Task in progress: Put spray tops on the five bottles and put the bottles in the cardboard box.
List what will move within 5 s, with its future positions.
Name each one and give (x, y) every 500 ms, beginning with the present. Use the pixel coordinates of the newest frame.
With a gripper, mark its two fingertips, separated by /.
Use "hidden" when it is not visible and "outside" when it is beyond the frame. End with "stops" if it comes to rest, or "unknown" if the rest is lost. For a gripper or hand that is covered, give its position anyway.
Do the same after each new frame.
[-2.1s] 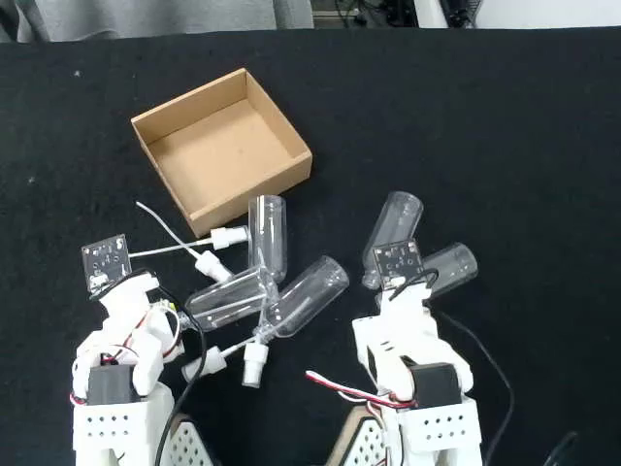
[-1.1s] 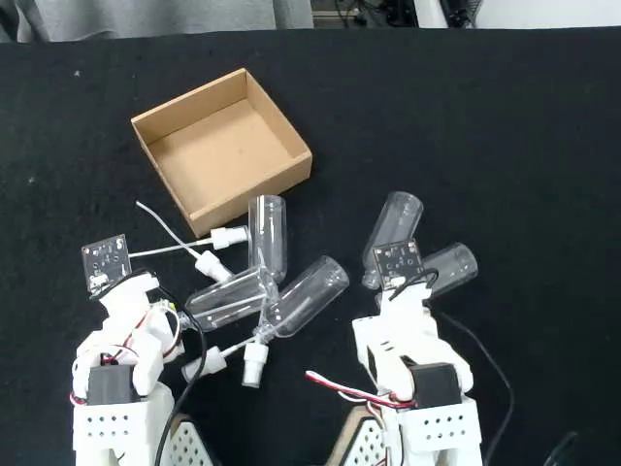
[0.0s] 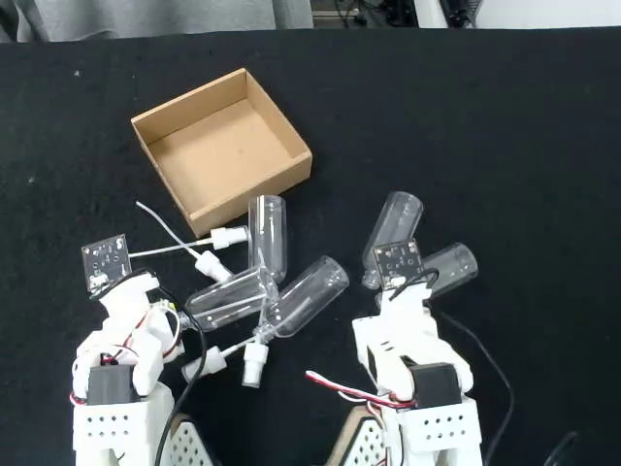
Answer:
right gripper: (390, 313)/(402, 311) (379, 301)/(408, 286) (375, 288)/(417, 261) (382, 271)/(427, 233) (415, 257)/(464, 224) (428, 284)/(466, 245) (432, 304)/(456, 256) (429, 304)/(439, 252) (427, 302)/(431, 252) (423, 301)/(432, 251) (416, 298)/(442, 258)

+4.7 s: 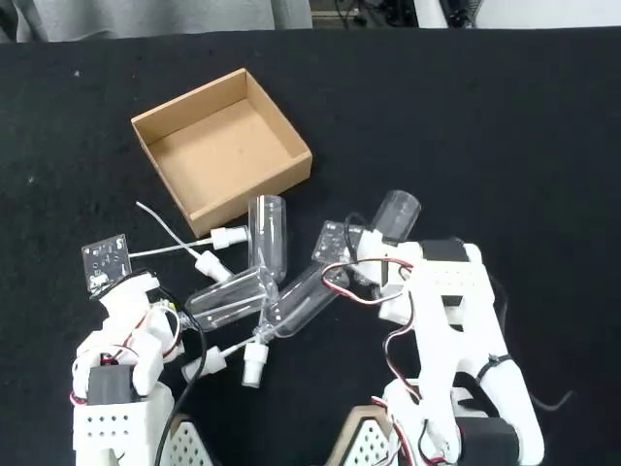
right gripper: (421, 300)/(435, 251) (412, 297)/(446, 262) (411, 292)/(449, 264) (410, 287)/(450, 264) (418, 292)/(445, 255) (428, 300)/(439, 250) (434, 304)/(438, 252) (435, 309)/(435, 258) (435, 312)/(433, 264) (441, 316)/(435, 270) (441, 317)/(436, 272)

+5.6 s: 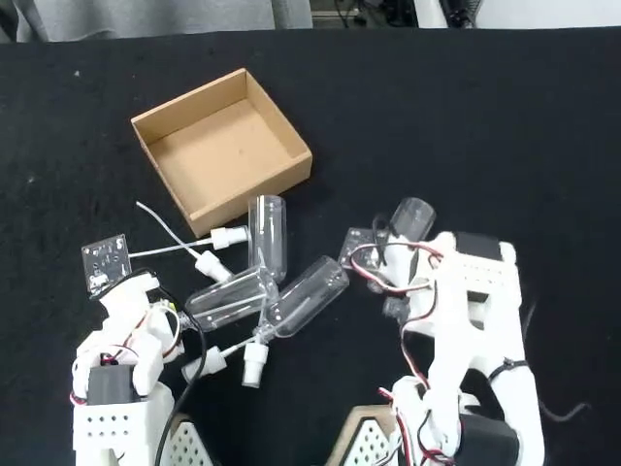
clear plastic bottle: (437, 294) (425, 286) (412, 278) (387, 266) (372, 231) (368, 224) (366, 225) (370, 239) (370, 244) (369, 247) (368, 249)
right gripper: (440, 317)/(438, 272) (424, 308)/(429, 265) (408, 300)/(421, 257) (372, 285)/(398, 249) (346, 240)/(387, 212) (343, 228)/(386, 204) (340, 227)/(384, 204) (337, 239)/(385, 216) (337, 242)/(386, 221) stops

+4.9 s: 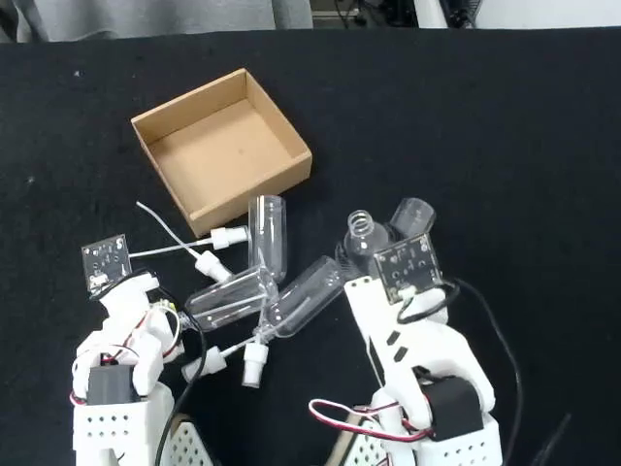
clear plastic bottle: (268, 245) (268, 245) (268, 245) (268, 245) (268, 245) (268, 245) (268, 245) (268, 245) (270, 246) (275, 250) (280, 255)
left gripper: (165, 309)/(155, 313) (160, 294)/(151, 298) (161, 279)/(152, 282) (167, 265)/(159, 267) (172, 251)/(163, 253) (177, 228)/(168, 231) (182, 205)/(174, 210) (184, 200)/(175, 205) (186, 205)/(176, 208) (192, 203)/(182, 205) (200, 199)/(190, 200)
right gripper: (339, 244)/(387, 224) (337, 242)/(386, 223) (337, 242)/(385, 222) (342, 237)/(392, 220) (350, 229)/(403, 216) stops

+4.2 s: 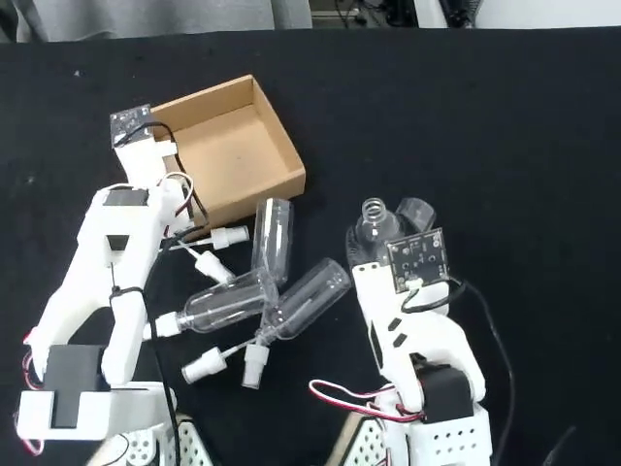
cardboard box: (220, 155) (225, 158) (231, 161) (234, 163) (234, 163) (234, 163) (234, 161) (235, 158) (236, 153) (237, 147) (238, 143)
clear plastic bottle: (272, 248) (277, 252) (282, 257) stops
left gripper: (187, 206)/(178, 209) (195, 202)/(185, 203) (204, 198)/(193, 198) (213, 203)/(202, 201) (225, 223)/(213, 217) (237, 243)/(225, 234) (240, 254)/(227, 237) (237, 259)/(224, 231) (235, 259)/(223, 227) (234, 255)/(225, 223) (235, 254)/(226, 223)
right gripper: (349, 227)/(401, 215) (349, 227)/(401, 215) (349, 227)/(401, 215) (351, 227)/(403, 214) (355, 226)/(407, 214) (359, 225)/(412, 214) stops

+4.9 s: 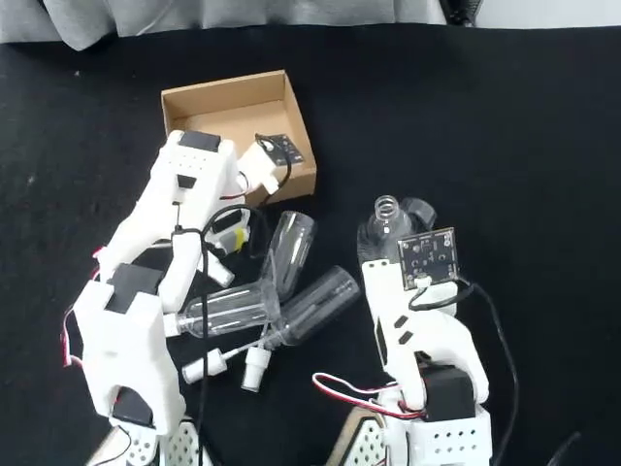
clear plastic bottle: (386, 239) (386, 239) (386, 239) (386, 239) (386, 239) (383, 240) (365, 244) (347, 248) (330, 253) (314, 253) (302, 252)
white spray top: (206, 242) (207, 244) (208, 246) (205, 242) (190, 218) (182, 201) (179, 172) (176, 143) (182, 127) (194, 122) (191, 116)
white spray top: (196, 257) (193, 263) (190, 268) (188, 276) (186, 286) stops
left gripper: (235, 253)/(226, 222) (235, 254)/(228, 228) (236, 255)/(230, 233) (233, 250)/(227, 232) (218, 223)/(207, 206) (213, 194)/(196, 182) (200, 154)/(181, 152) (186, 113)/(166, 121) (186, 89)/(165, 103) (197, 84)/(175, 99) (193, 84)/(170, 99)
right gripper: (361, 224)/(413, 214) (361, 224)/(413, 214) (361, 224)/(413, 214) (361, 224)/(413, 214) (361, 224)/(413, 214) (357, 226)/(409, 214) (338, 232)/(387, 217) (319, 239)/(365, 220) (300, 246)/(344, 223) (281, 247)/(324, 221) (267, 249)/(310, 218)

